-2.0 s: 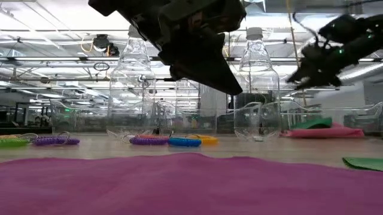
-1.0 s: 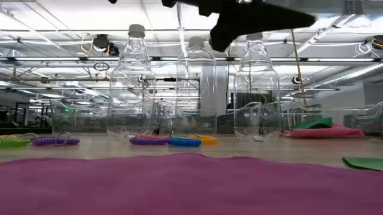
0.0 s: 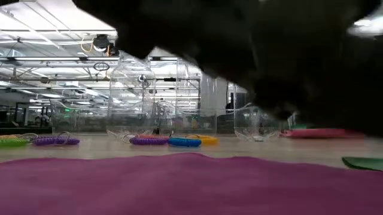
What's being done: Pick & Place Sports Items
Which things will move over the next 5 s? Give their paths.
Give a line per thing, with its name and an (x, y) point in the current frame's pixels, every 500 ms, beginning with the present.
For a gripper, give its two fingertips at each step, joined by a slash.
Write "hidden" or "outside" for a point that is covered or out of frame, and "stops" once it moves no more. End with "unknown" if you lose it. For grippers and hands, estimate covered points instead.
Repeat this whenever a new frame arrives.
light green cloth: (370, 164) (353, 157) (341, 154) (341, 154) (342, 154) (342, 154) (344, 151) (350, 145) (353, 134) (353, 125) (349, 125)
left gripper: (382, 131)/(380, 136) (356, 155)/(361, 152) (321, 152)/(325, 149) (320, 152)/(325, 149) (320, 152)/(325, 149) (320, 152)/(325, 149) (320, 152)/(325, 149) (320, 152)/(325, 149) (320, 152)/(325, 149) (320, 152)/(325, 149) (323, 152)/(328, 149)
right gripper: outside outside outside outside outside outside outside outside (377, 66)/(381, 68) (360, 75)/(363, 78) (342, 81)/(347, 84)

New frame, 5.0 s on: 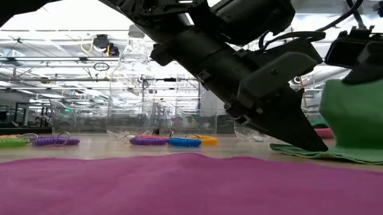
light green cloth: (349, 125) (344, 128) (324, 131) (304, 134) (288, 137) (286, 141) (284, 145) (284, 147) (284, 147) (290, 148) (320, 149)
left gripper: (323, 152)/(328, 149) (323, 152)/(328, 149) (303, 138)/(308, 135) (282, 124)/(287, 121) (265, 114)/(271, 111) (263, 117)/(269, 113) (262, 119)/(268, 116) (274, 126)/(279, 123) (284, 137)/(290, 134) (268, 147)/(274, 145) (309, 148)/(315, 145)
right gripper: (342, 81)/(347, 84) (330, 93)/(335, 97) (324, 101)/(337, 107) (317, 108)/(339, 117) (312, 116)/(340, 126) (315, 124)/(333, 131) (318, 132)/(326, 137) (320, 137)/(327, 140) (323, 138)/(331, 141) (328, 139)/(337, 142) (337, 139)/(347, 142)

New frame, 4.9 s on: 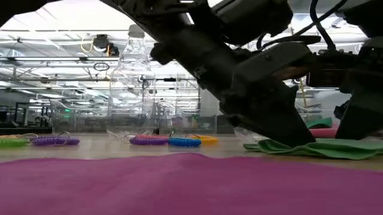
light green cloth: (320, 149) (320, 149) (323, 149) (322, 139) (332, 129) (343, 141) (346, 144) (340, 145) (331, 113) (320, 73) (310, 33)
left gripper: (309, 148)/(315, 145) (309, 148)/(315, 145) (314, 148)/(320, 145) (281, 118)/(287, 116) (300, 41)/(305, 38) (299, 41)/(305, 36) (312, 59)/(318, 54) (314, 68)/(320, 63) stops
right gripper: (336, 139)/(347, 142) (340, 138)/(351, 142) (340, 142)/(353, 145) (343, 130)/(353, 132) (336, 87)/(348, 92) (338, 56)/(361, 66) (323, 102)/(355, 102) (318, 134)/(342, 136) (315, 107)/(331, 109) (311, 67)/(322, 69) (308, 26)/(312, 29)

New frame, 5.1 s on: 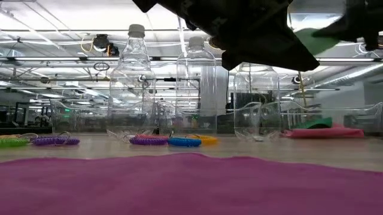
light green cloth: (311, 41) (300, 72) (309, 108) (316, 118) (319, 121) stops
magenta cloth: (190, 187) (190, 187) (190, 187) (190, 187) (190, 187) (190, 187) (190, 187) (208, 182) (252, 168) (296, 155) (308, 150)
left gripper: (314, 69)/(319, 64) (311, 71)/(316, 66) (312, 71)/(317, 66) (312, 71)/(317, 66) (312, 71)/(317, 66) (241, 82)/(249, 78) (153, 97)/(163, 94) (131, 112)/(141, 110) (207, 129)/(215, 127) (283, 146)/(289, 143) (298, 142)/(304, 139)
right gripper: (311, 34)/(315, 36) (305, 60)/(311, 64) (306, 102)/(311, 103) (314, 113)/(321, 113) (301, 99)/(315, 101) outside outside outside outside outside outside

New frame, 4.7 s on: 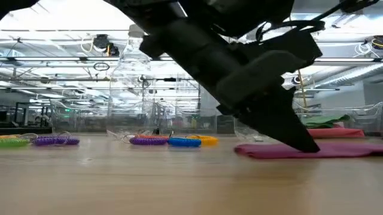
magenta cloth: (314, 150) (304, 150) (311, 151) (320, 150) (324, 149) (326, 147) (325, 145) (326, 139) (328, 134) (324, 133) (322, 150)
left gripper: (313, 153)/(319, 150) (289, 135)/(294, 132) (274, 144)/(280, 141) (267, 153)/(274, 151) (267, 153)/(274, 151) (267, 153)/(274, 151) (267, 153)/(274, 151) (278, 154)/(284, 151) (300, 141)/(306, 138) (332, 104)/(338, 98) (348, 78)/(354, 72)
right gripper: outside outside outside outside outside outside (356, 134)/(364, 137) (339, 122)/(347, 126) (330, 110)/(338, 114) (329, 95)/(338, 101) (311, 89)/(334, 101)

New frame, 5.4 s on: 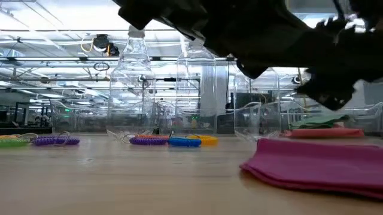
magenta cloth: (323, 167) (323, 167) (323, 167) (322, 165) (322, 130) (325, 77) (327, 24) (315, 24) (300, 37) (299, 65) (312, 94)
left gripper: (354, 69)/(360, 63) (311, 87)/(318, 81) (290, 35)/(296, 28) (276, 39)/(283, 31) (279, 39)/(286, 31) (282, 41)/(288, 34) (285, 44)/(291, 37) (285, 48)/(291, 41) (284, 53)/(290, 46) stops
right gripper: (297, 90)/(332, 109) (308, 73)/(344, 81) (316, 138)/(349, 142) (322, 148)/(338, 160) (322, 115)/(331, 125) (317, 63)/(326, 69) (312, 10)/(321, 12) (303, 12)/(311, 13) (292, 27)/(299, 29) (294, 55)/(299, 57) (306, 84)/(311, 85)

